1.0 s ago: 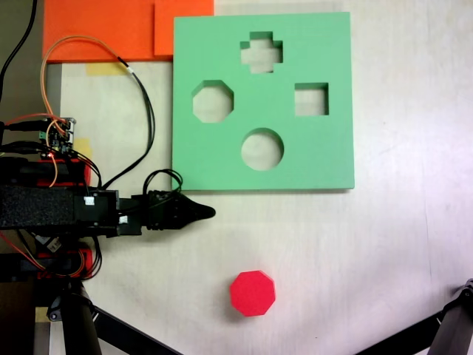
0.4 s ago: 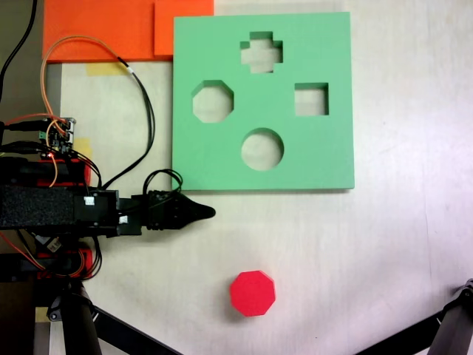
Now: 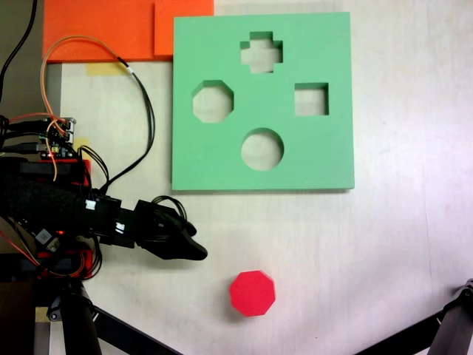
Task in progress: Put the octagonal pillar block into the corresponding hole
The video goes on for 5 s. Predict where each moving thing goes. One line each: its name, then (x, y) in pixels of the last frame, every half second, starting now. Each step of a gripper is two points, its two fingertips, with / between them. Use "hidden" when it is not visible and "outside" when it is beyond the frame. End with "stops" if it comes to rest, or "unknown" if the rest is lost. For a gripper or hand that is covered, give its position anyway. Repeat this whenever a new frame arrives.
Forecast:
red octagonal pillar block: (253, 294) (253, 294) (253, 294) (253, 294) (253, 294) (253, 292) (254, 273) (251, 198) (219, 116) (215, 106) (212, 95)
gripper: (209, 251)/(193, 233) (196, 282)/(190, 245) (226, 324)/(216, 258) (249, 330)/(238, 267) (256, 322)/(245, 266) (256, 312)/(246, 268) (254, 297)/(249, 254) (254, 213)/(244, 170) (223, 140)/(209, 100) (224, 121)/(210, 82) (226, 115)/(209, 77)

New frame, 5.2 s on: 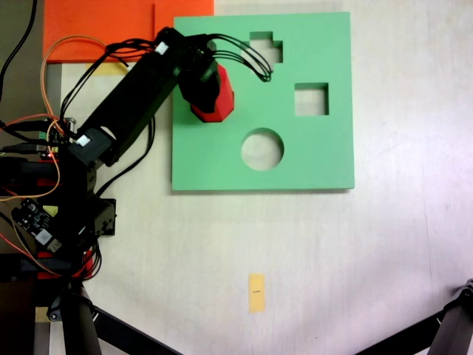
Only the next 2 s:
gripper: (229, 113)/(209, 78) (239, 123)/(207, 72) (250, 118)/(197, 66) (272, 234)/(258, 208) (218, 231)/(199, 222)

